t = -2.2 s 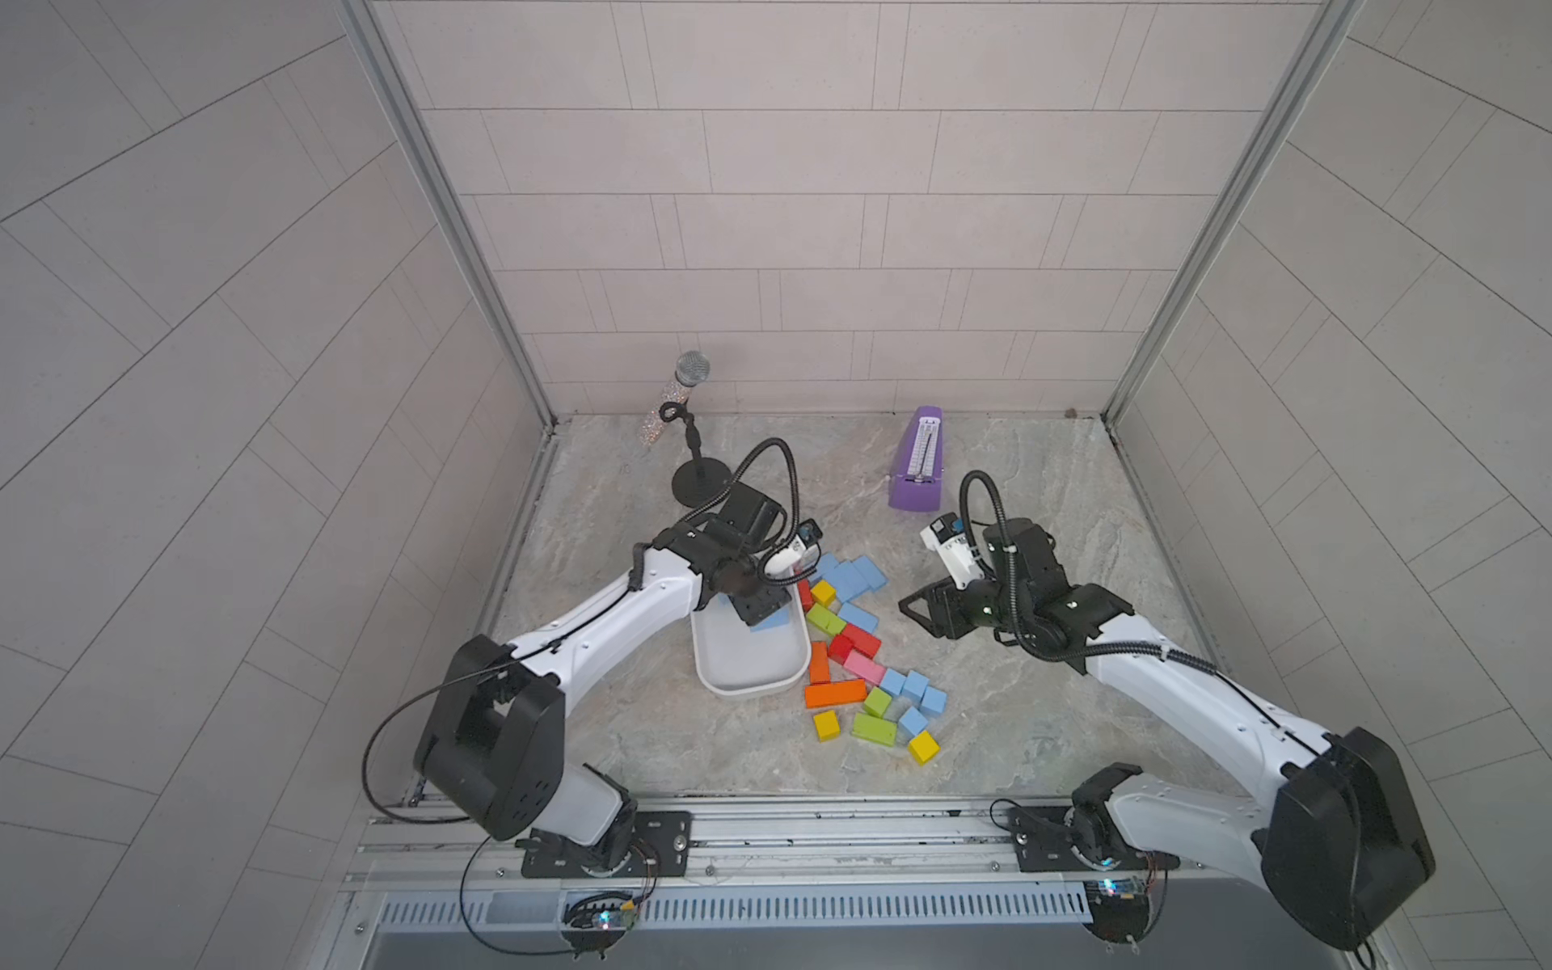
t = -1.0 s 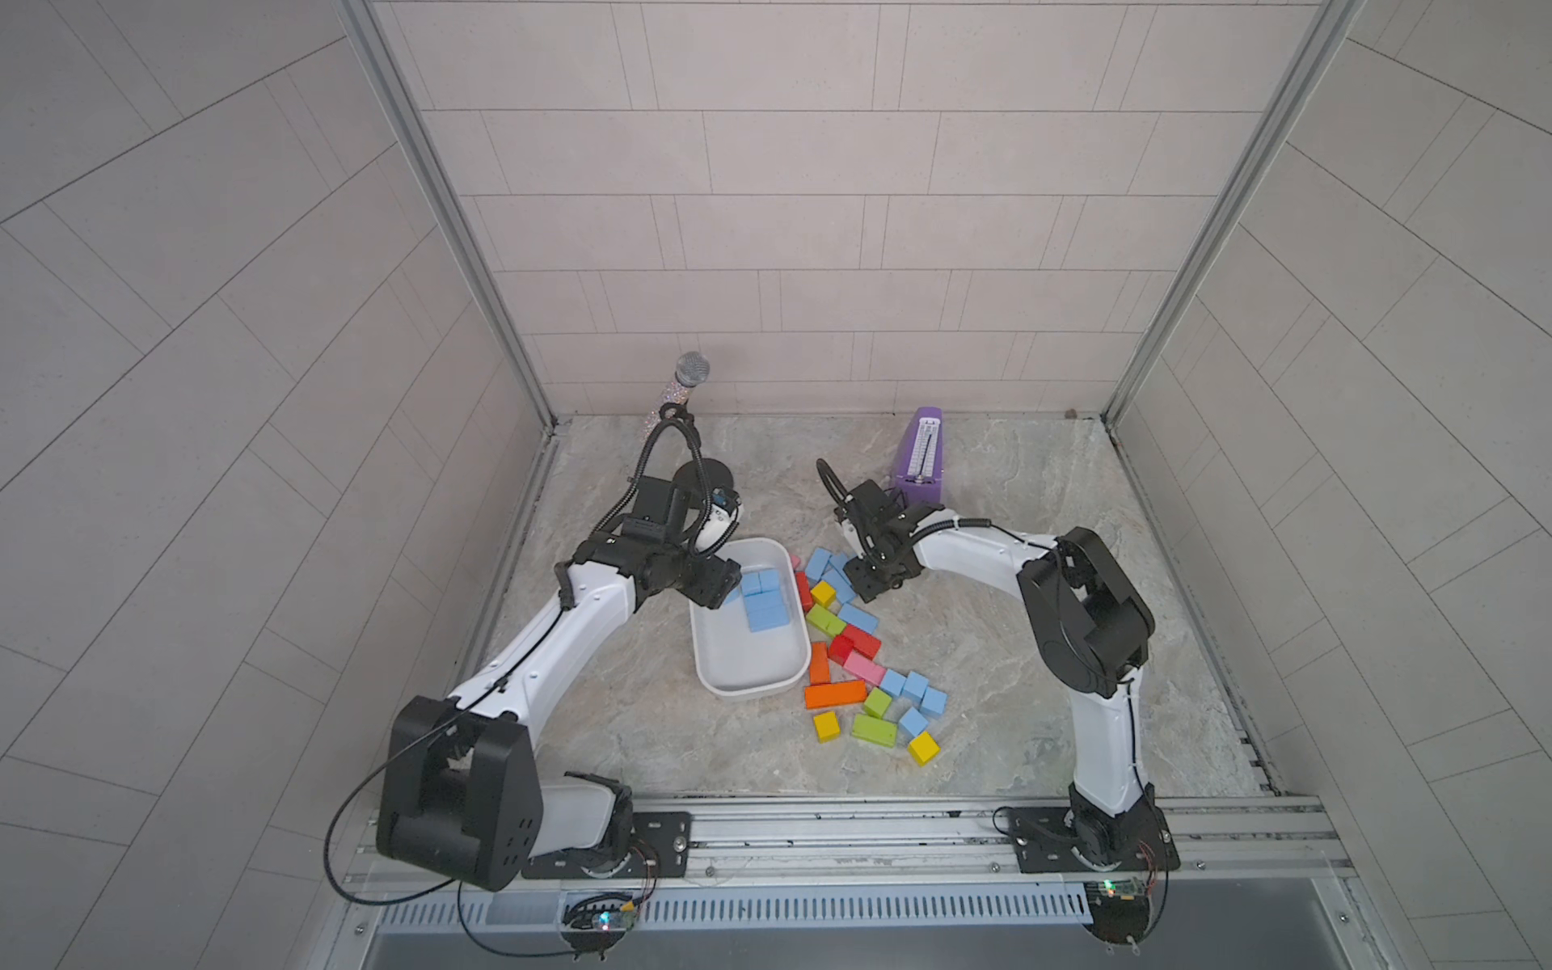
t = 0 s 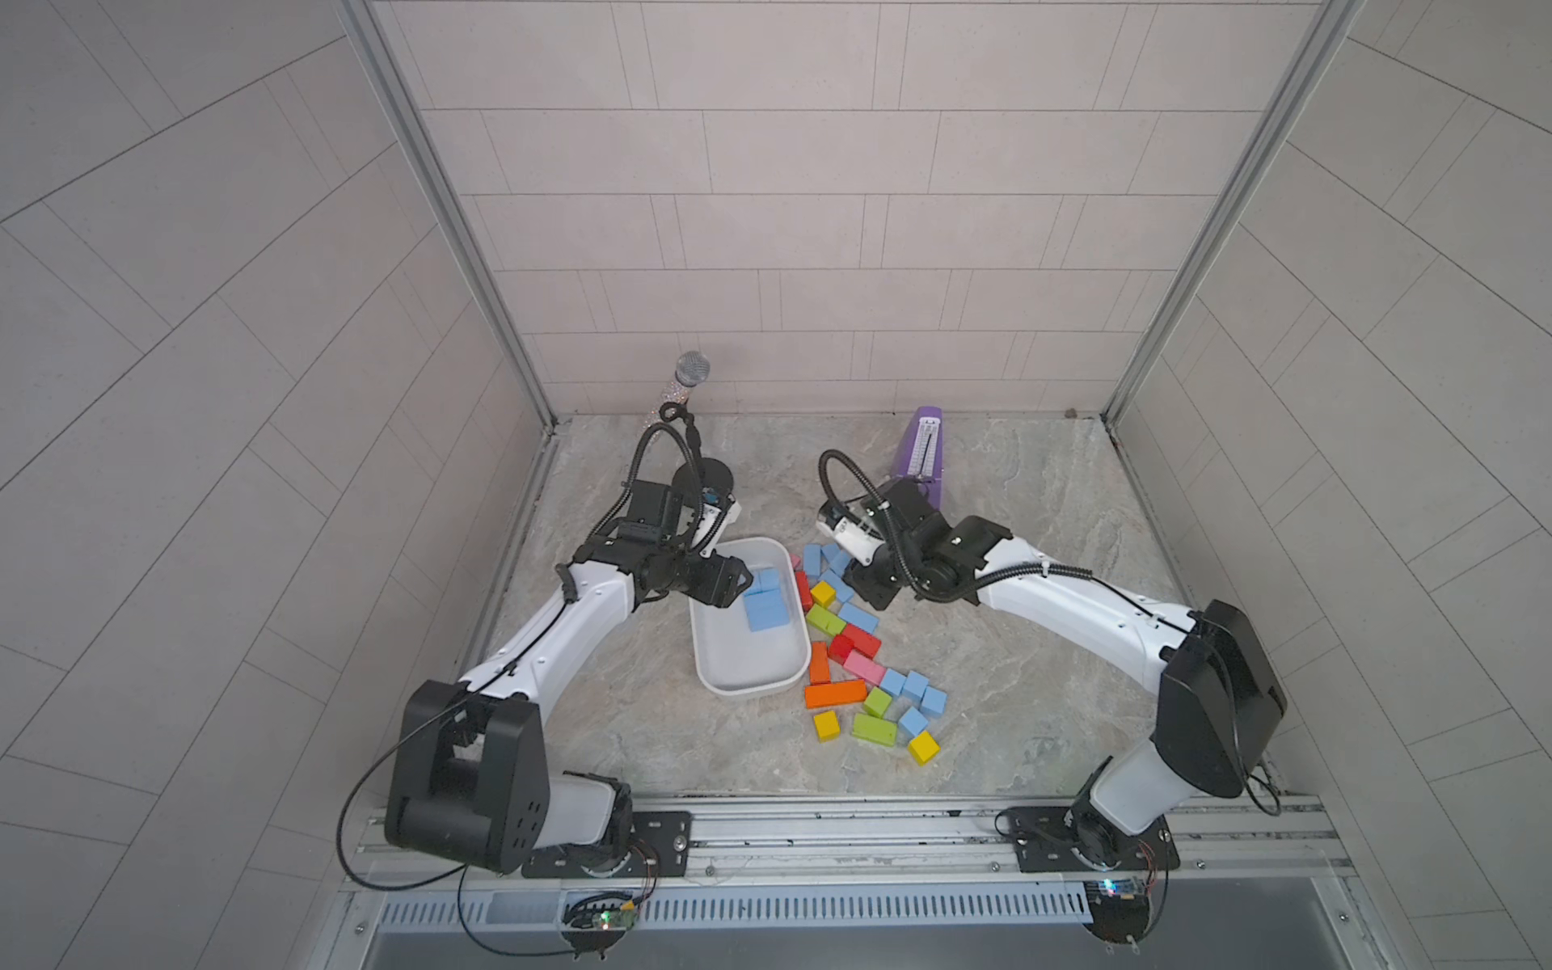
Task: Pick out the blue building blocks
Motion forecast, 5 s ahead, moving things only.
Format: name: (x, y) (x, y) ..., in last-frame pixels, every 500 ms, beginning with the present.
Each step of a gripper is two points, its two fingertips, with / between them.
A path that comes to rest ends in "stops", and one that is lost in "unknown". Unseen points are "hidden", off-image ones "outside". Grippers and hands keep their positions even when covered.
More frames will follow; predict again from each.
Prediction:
light blue block: hidden (761, 596) (725, 618) stops
light blue block: (834, 560) hidden hidden hidden hidden hidden (834, 560) (834, 560) hidden hidden (752, 584)
left gripper: (730, 606)/(752, 577) (657, 576)/(669, 547) (636, 569)/(647, 540) (641, 568)/(651, 539) (649, 571)/(661, 541) (660, 574)/(674, 545) (684, 580)/(698, 553) (681, 583)/(696, 556) (680, 583)/(694, 556) (670, 578)/(683, 550) (661, 574)/(673, 544)
right gripper: (861, 597)/(844, 575) (773, 612)/(767, 593) (731, 633)/(728, 613) (729, 627)/(727, 604) (739, 617)/(737, 593) (767, 602)/(762, 578) (859, 572)/(839, 547) (839, 565)/(821, 542) (827, 569)/(813, 547) (792, 588)/(782, 567) (763, 606)/(756, 587)

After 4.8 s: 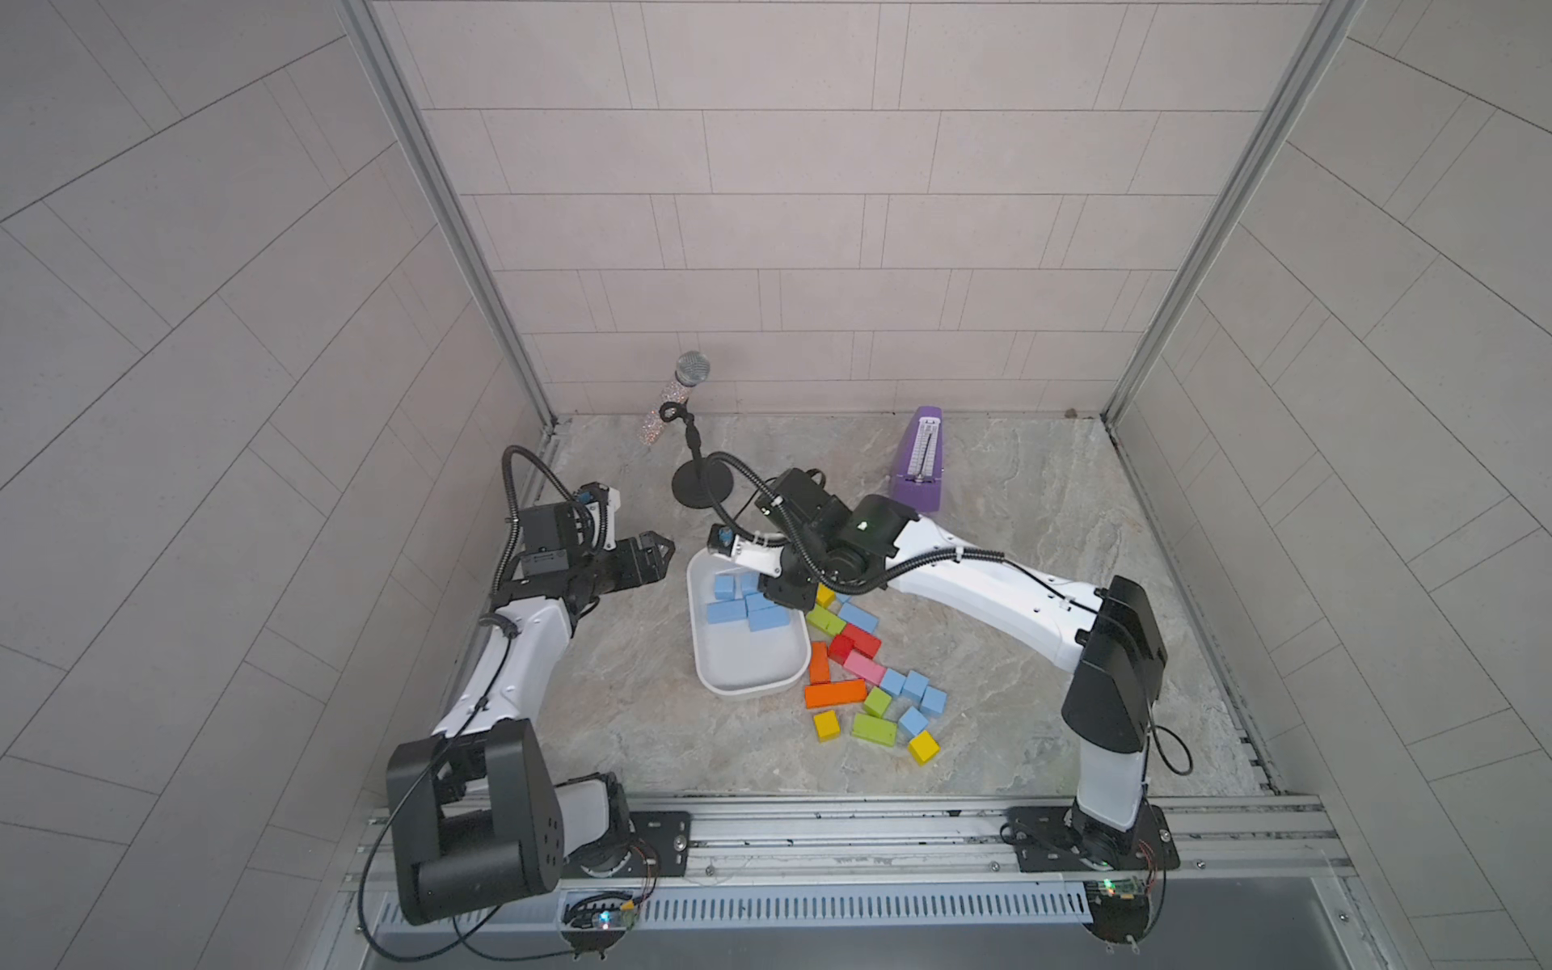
light blue block: (752, 584) hidden hidden hidden hidden (728, 633) stops
left gripper: (664, 575)/(677, 546) (655, 573)/(667, 543) (646, 571)/(658, 540) (644, 570)/(656, 538) (647, 570)/(659, 538) (650, 570)/(662, 538) (715, 569)/(737, 549) (781, 567)/(812, 560) (791, 574)/(820, 568) (800, 577)/(822, 572) (801, 566)/(818, 561)
right gripper: (771, 599)/(764, 580) (750, 616)/(745, 598) (729, 633)/(725, 616) (725, 638)/(723, 620) (734, 634)/(731, 614) (742, 630)/(740, 609) (835, 630)/(821, 606) (929, 630)/(902, 604) stops

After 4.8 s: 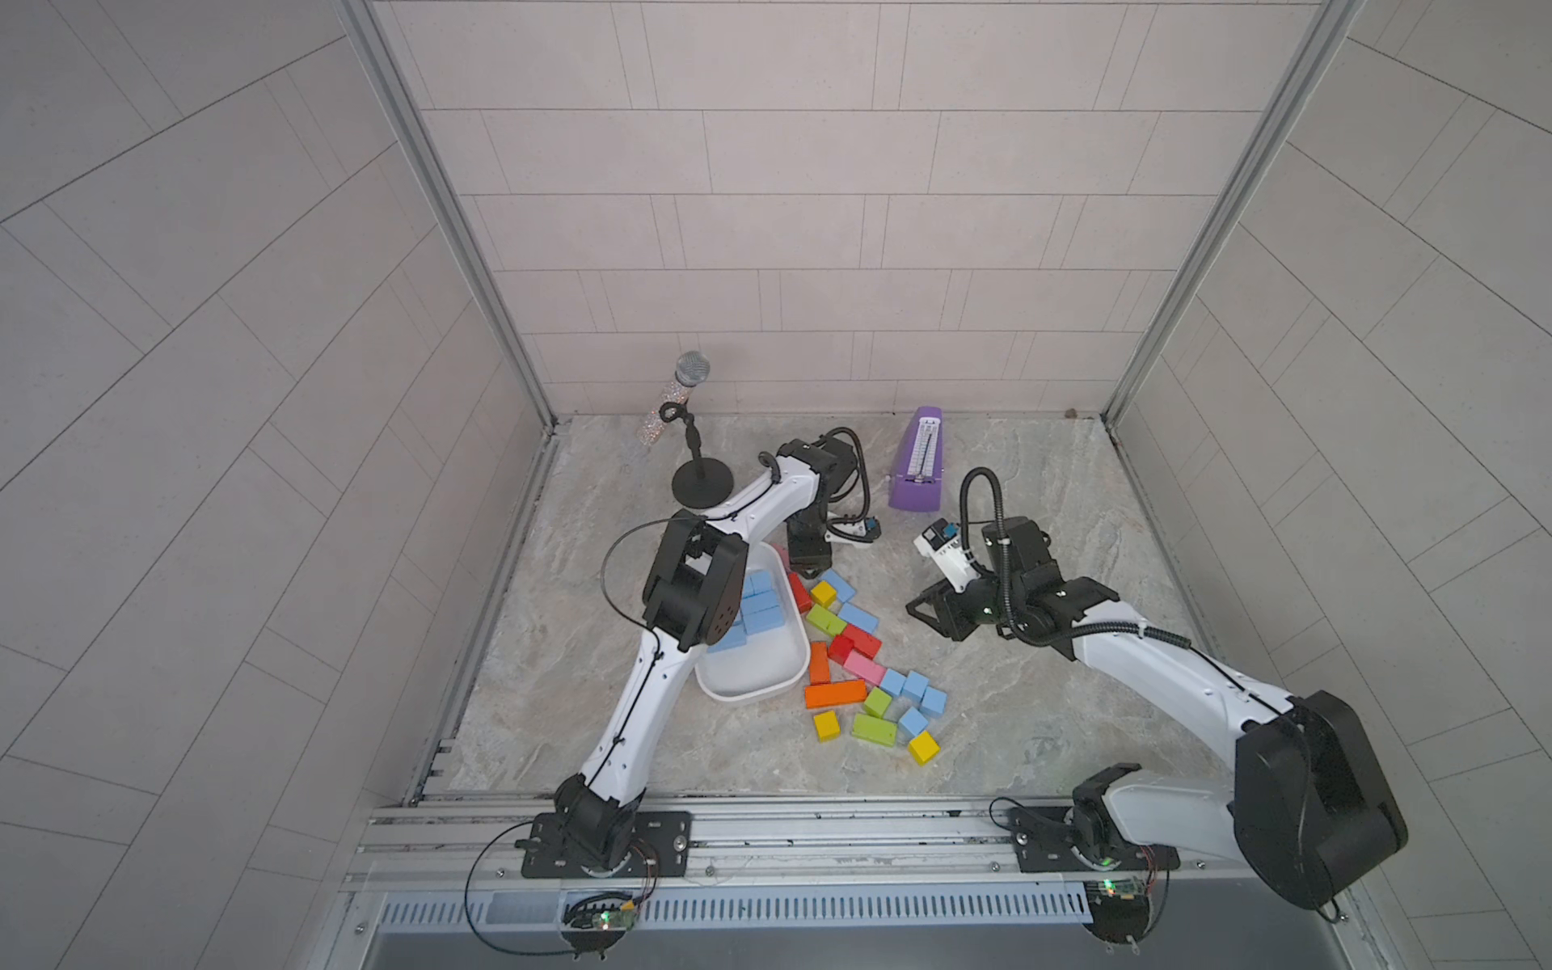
left gripper: (803, 577)/(820, 572) (798, 550)/(815, 543) (744, 590)/(762, 582) (729, 609)/(748, 601) (726, 610)/(750, 600) (723, 598)/(753, 585) (713, 577)/(738, 559) (689, 596)/(709, 573) (698, 584)/(720, 565) stops
right gripper: (931, 635)/(907, 609) (931, 633)/(907, 604) (932, 637)/(907, 608) (934, 640)/(907, 611) (934, 640)/(907, 611) (918, 641)/(892, 613) (860, 643)/(837, 620) (803, 645)/(783, 629) (780, 660)/(762, 647) (798, 654)/(781, 640) (779, 674)/(760, 661)

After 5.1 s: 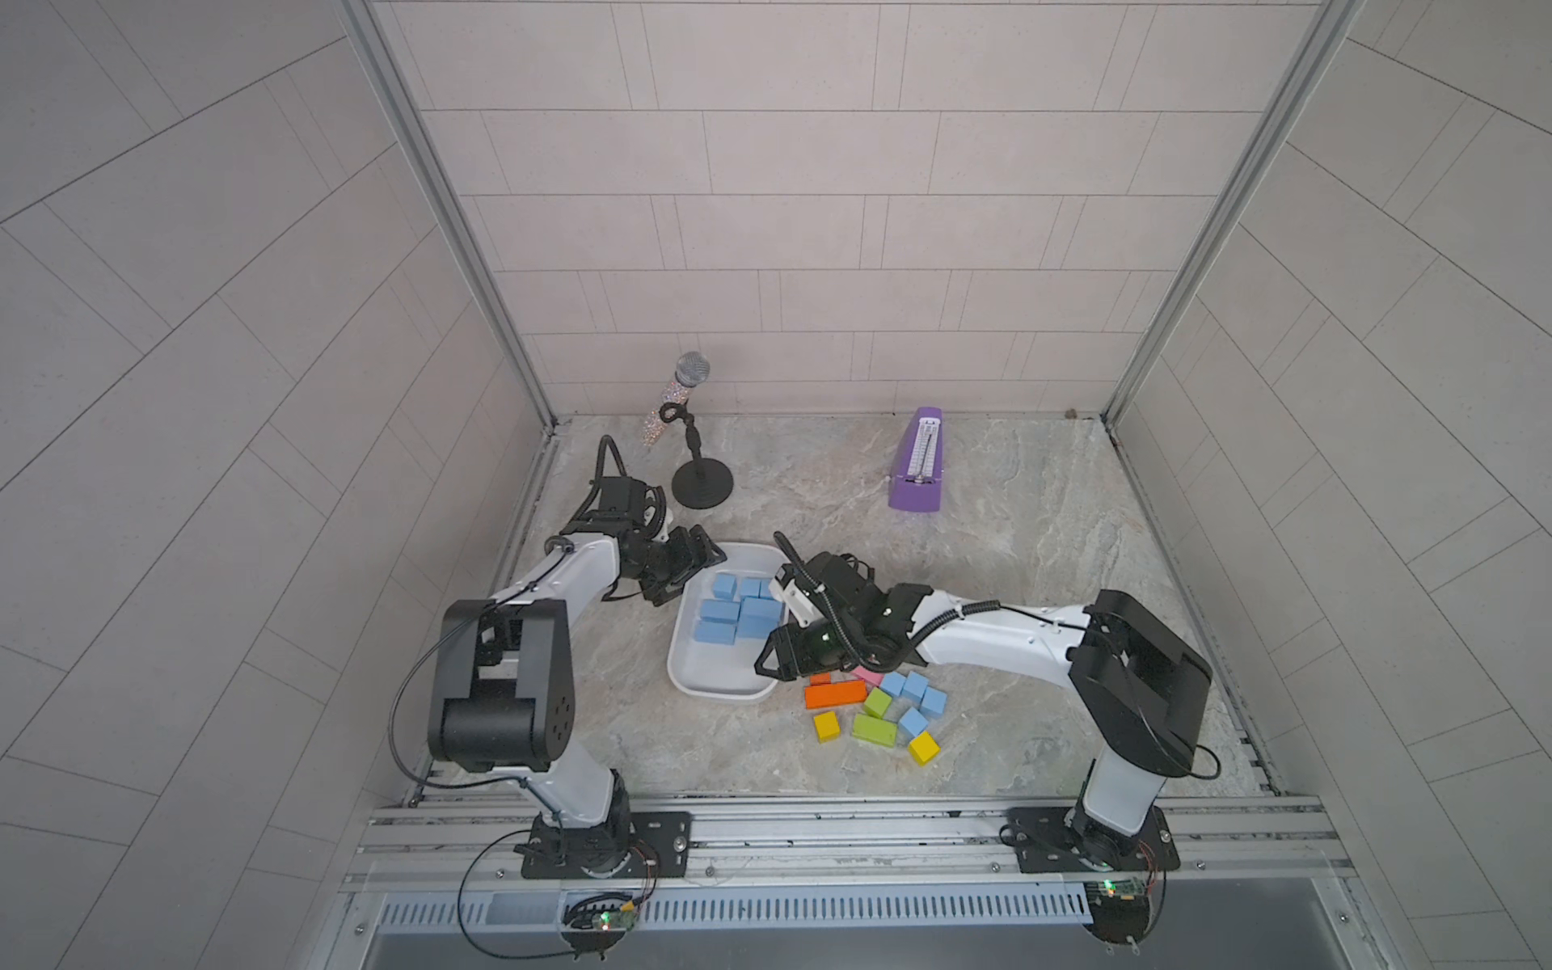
light blue block: hidden (839, 584) (839, 584) (839, 584) (841, 588) (843, 592) (837, 577) hidden hidden hidden (732, 601)
left gripper: (703, 575)/(725, 558) (722, 575)/(742, 553) (764, 580)/(795, 563) (798, 578)/(826, 575) (810, 584)/(837, 587) (817, 590)/(839, 595) (809, 579)/(829, 581) (737, 598)/(757, 598) (686, 616)/(706, 616) (696, 616)/(715, 616) (698, 609)/(720, 609)
right gripper: (774, 679)/(754, 667) (864, 634)/(844, 618) (934, 630)/(914, 611) (934, 651)/(914, 631) (932, 655)/(913, 635) (931, 655)/(912, 635) (920, 647)/(899, 627) (881, 643)/(860, 622) (849, 647)/(829, 628) stops

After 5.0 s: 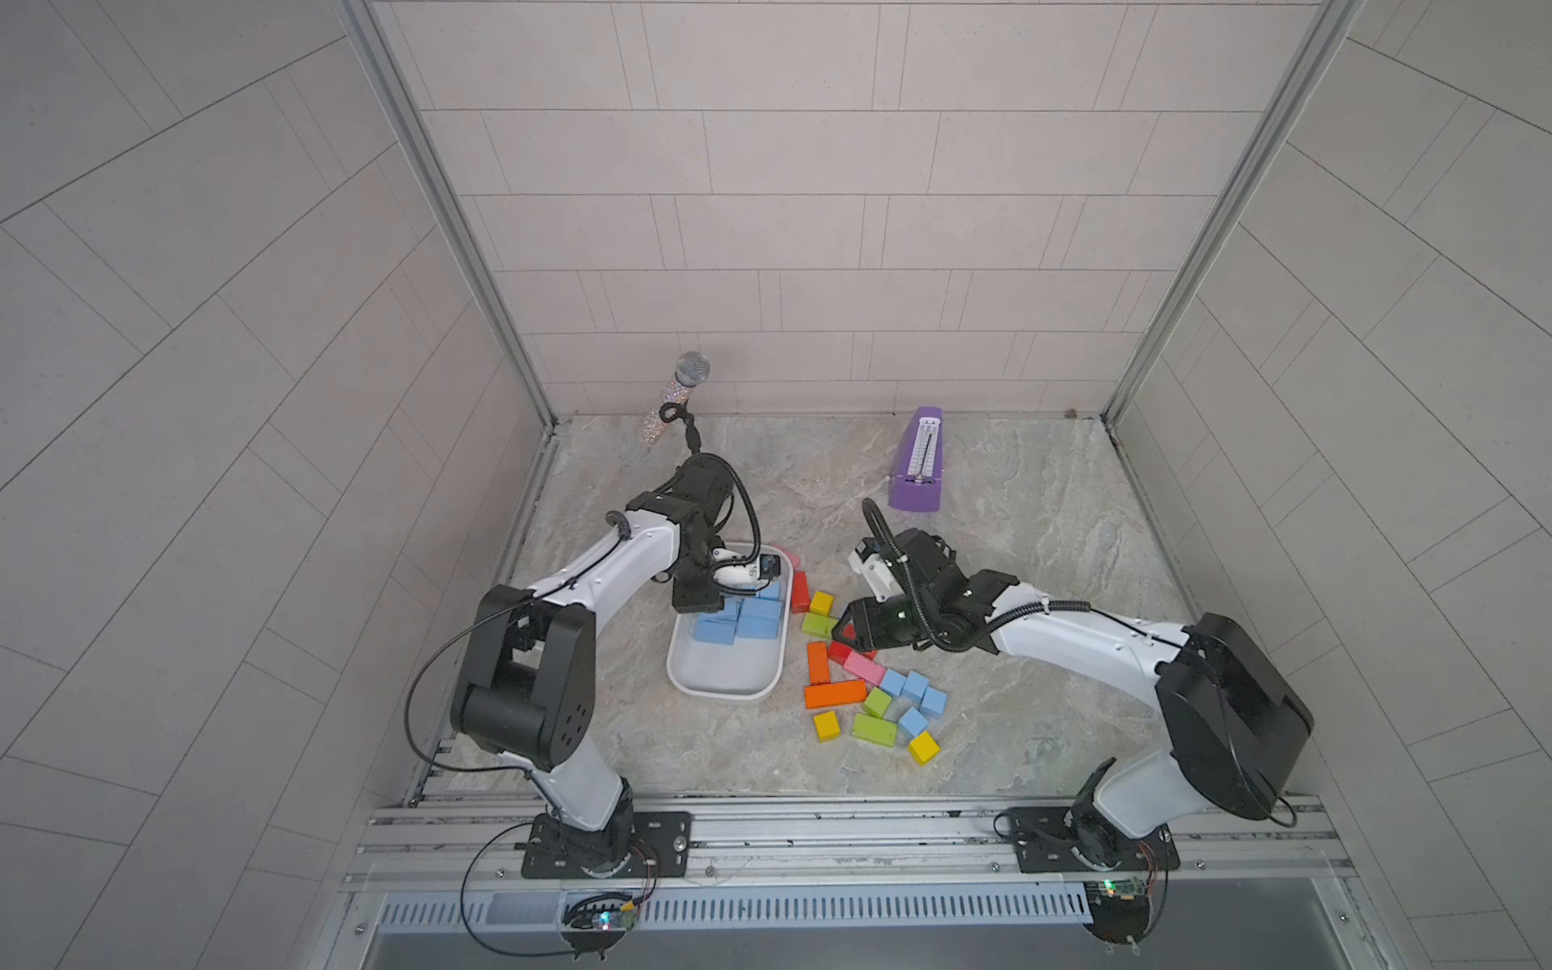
light blue block: hidden hidden hidden hidden (858, 618) (858, 618) (861, 617) (863, 615) (863, 606) (856, 588) (824, 588)
left gripper: (698, 609)/(720, 609) (700, 617)/(722, 617) (699, 618)/(725, 618) (696, 616)/(727, 616) (709, 621)/(739, 601) (711, 615)/(739, 584) (711, 614)/(737, 582) (711, 614)/(738, 583) (719, 617)/(746, 586) (743, 621)/(771, 589) (771, 619)/(787, 577)
right gripper: (851, 650)/(832, 630) (851, 650)/(832, 630) (853, 648)/(834, 629) (857, 651)/(838, 632) (876, 638)/(857, 609) (871, 629)/(850, 595) (867, 623)/(846, 591) (865, 620)/(846, 591) (865, 619)/(848, 595) (860, 609)/(852, 588) (821, 607)/(832, 583)

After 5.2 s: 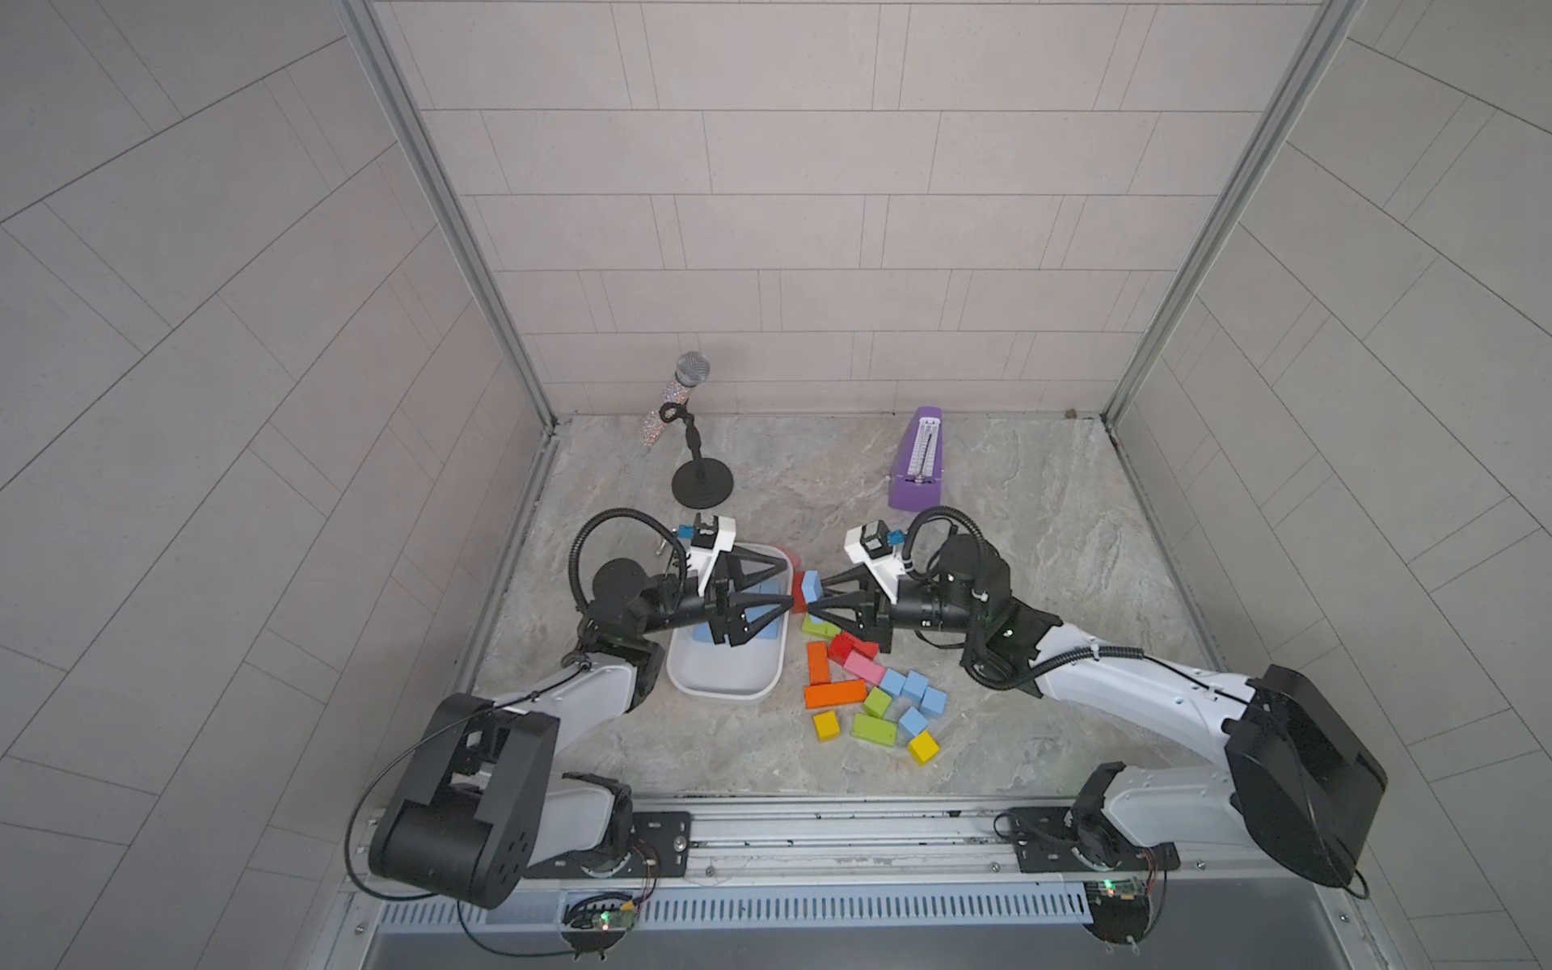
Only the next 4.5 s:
light blue block: (812, 587) (795, 591) (789, 586) (762, 591) hidden hidden (718, 660) (718, 655) hidden hidden
left gripper: (783, 611)/(788, 567) (789, 609)/(792, 579) (787, 600)/(795, 578) (757, 601)/(773, 584) (713, 649)/(719, 634) (715, 650)/(718, 636) (715, 652)/(718, 635) (715, 654)/(717, 632) (713, 664)/(715, 643) (713, 664)/(715, 645)
right gripper: (808, 606)/(817, 582) (792, 616)/(800, 588) (824, 618)/(834, 589) (859, 623)/(875, 594) (874, 637)/(894, 605) (875, 638)/(895, 606) stops

